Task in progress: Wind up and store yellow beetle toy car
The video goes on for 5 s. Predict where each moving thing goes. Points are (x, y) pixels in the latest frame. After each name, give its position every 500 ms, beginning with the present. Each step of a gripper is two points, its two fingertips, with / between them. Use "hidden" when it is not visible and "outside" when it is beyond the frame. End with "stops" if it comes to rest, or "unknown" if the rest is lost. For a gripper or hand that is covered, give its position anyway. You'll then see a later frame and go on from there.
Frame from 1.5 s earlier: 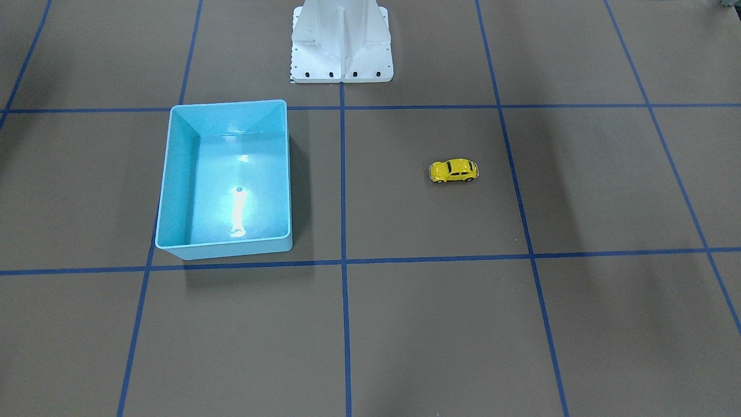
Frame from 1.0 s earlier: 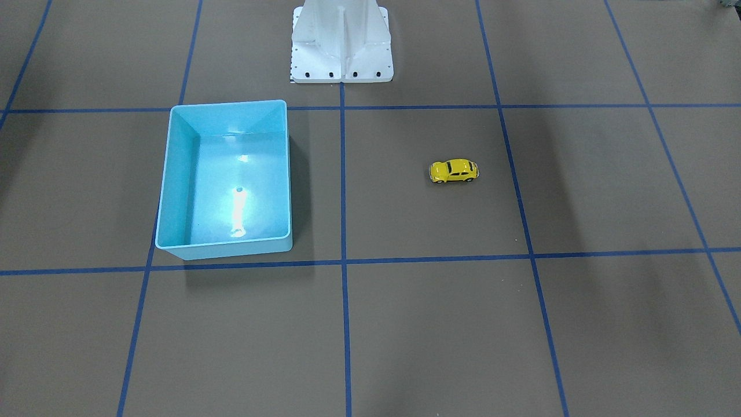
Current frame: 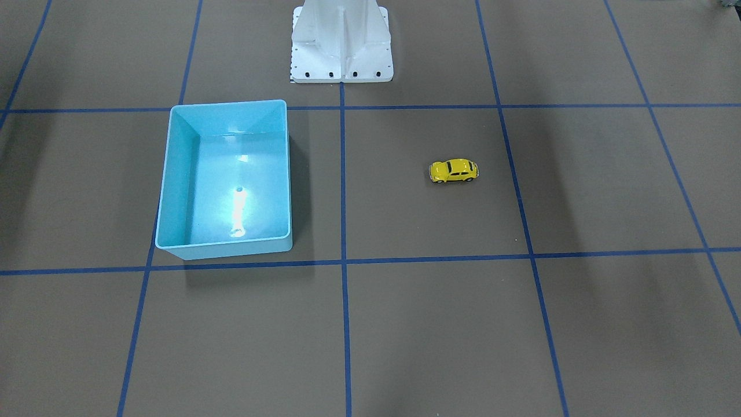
robot's left gripper: outside outside outside (726, 176)/(670, 158) (583, 139)/(540, 107) (517, 122)/(486, 88) (482, 123)/(467, 88) (457, 142)/(449, 109) (449, 171)/(442, 138) (446, 184)/(439, 151) (442, 181)/(436, 149)

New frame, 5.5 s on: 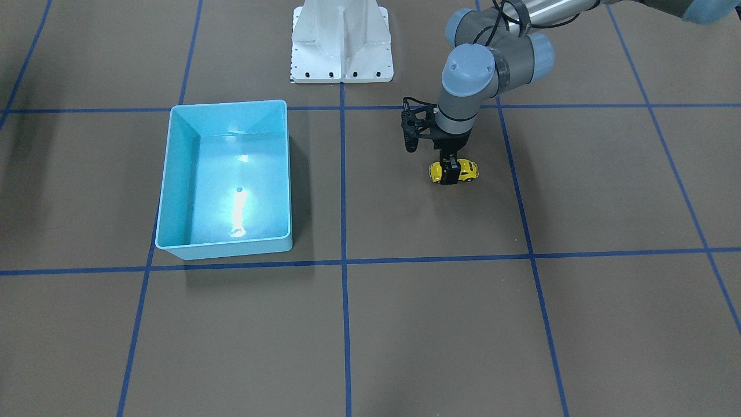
robot's left gripper: (444, 183)/(438, 151) (444, 185)/(438, 153) (442, 188)/(437, 159) (441, 185)/(437, 163) (442, 182)/(439, 164) (441, 179)/(438, 161) (434, 180)/(432, 162) (432, 180)/(431, 163) (437, 182)/(436, 165) (441, 184)/(440, 167) (448, 182)/(447, 165)

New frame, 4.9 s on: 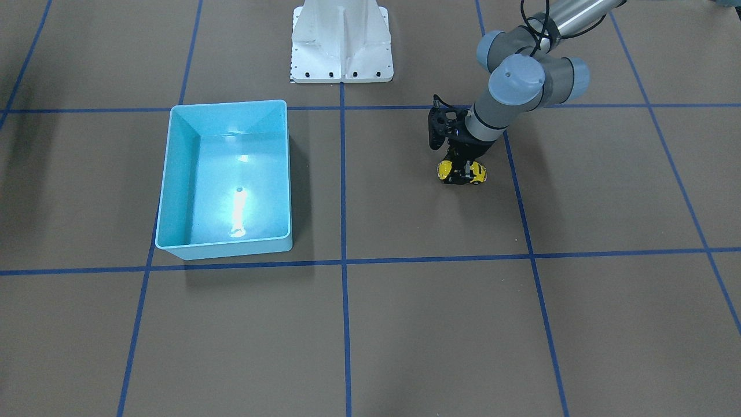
yellow beetle toy car: (462, 171) (474, 171) (486, 170) (475, 168) (457, 165) (439, 162) (399, 159) (359, 157) (321, 154) stops
robot's left gripper: (447, 183)/(446, 165) (458, 182)/(457, 164) (471, 181)/(470, 164) (485, 178)/(483, 161) (504, 177)/(501, 155) (523, 178)/(517, 146) (533, 180)/(526, 148) (548, 182)/(538, 148) (596, 187)/(574, 151) (668, 176)/(632, 146) (735, 158)/(689, 140)
robot's right gripper: outside outside outside outside outside outside outside outside outside outside (73, 181)/(22, 203)

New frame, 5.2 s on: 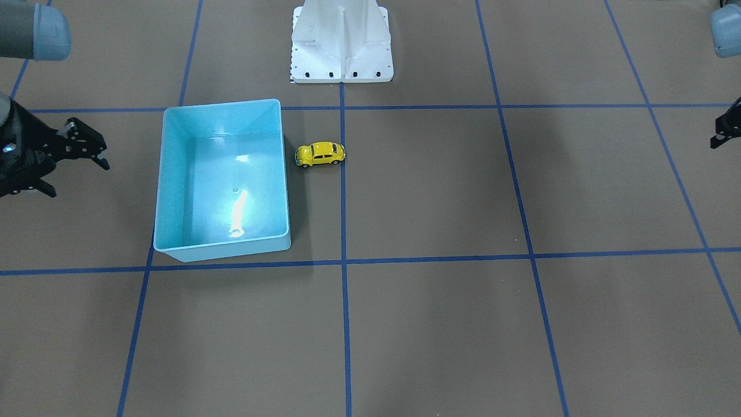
yellow beetle toy car: (321, 154) (321, 154) (321, 154) (321, 154) (321, 154) (321, 154) (321, 154) (321, 154) (321, 154) (322, 154) (321, 121)
robot's left gripper: outside/(714, 145) outside outside outside outside outside stops
robot's right gripper: (107, 169)/(58, 194) (183, 143)/(138, 174) (236, 105)/(200, 140) (289, 98)/(272, 137) (313, 103)/(306, 137) (319, 113)/(318, 145) (328, 127)/(330, 159) (330, 137)/(333, 166) (329, 141)/(331, 169) (330, 146)/(331, 161) (333, 111)/(335, 127)

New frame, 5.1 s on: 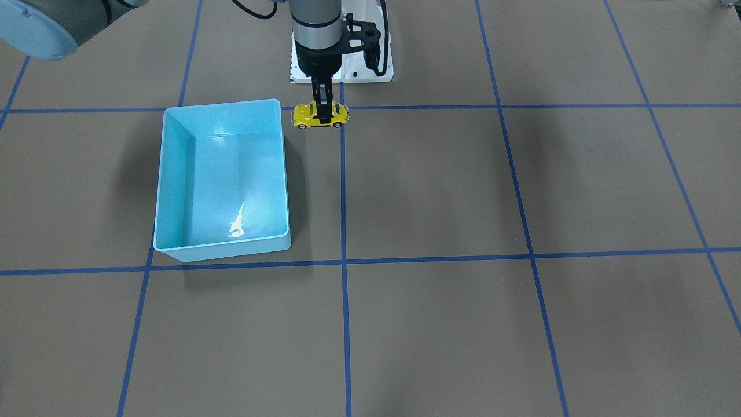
yellow beetle toy car: (321, 116) (251, 130) (236, 149) (227, 170) (224, 184) (229, 190) stops
robot's right gripper: (327, 106)/(329, 123) (258, 117)/(259, 135) (223, 153)/(225, 171) (226, 171)/(227, 189) (230, 172)/(232, 190) (233, 165)/(234, 189) (212, 144)/(209, 183) (114, 132)/(92, 176) outside outside outside

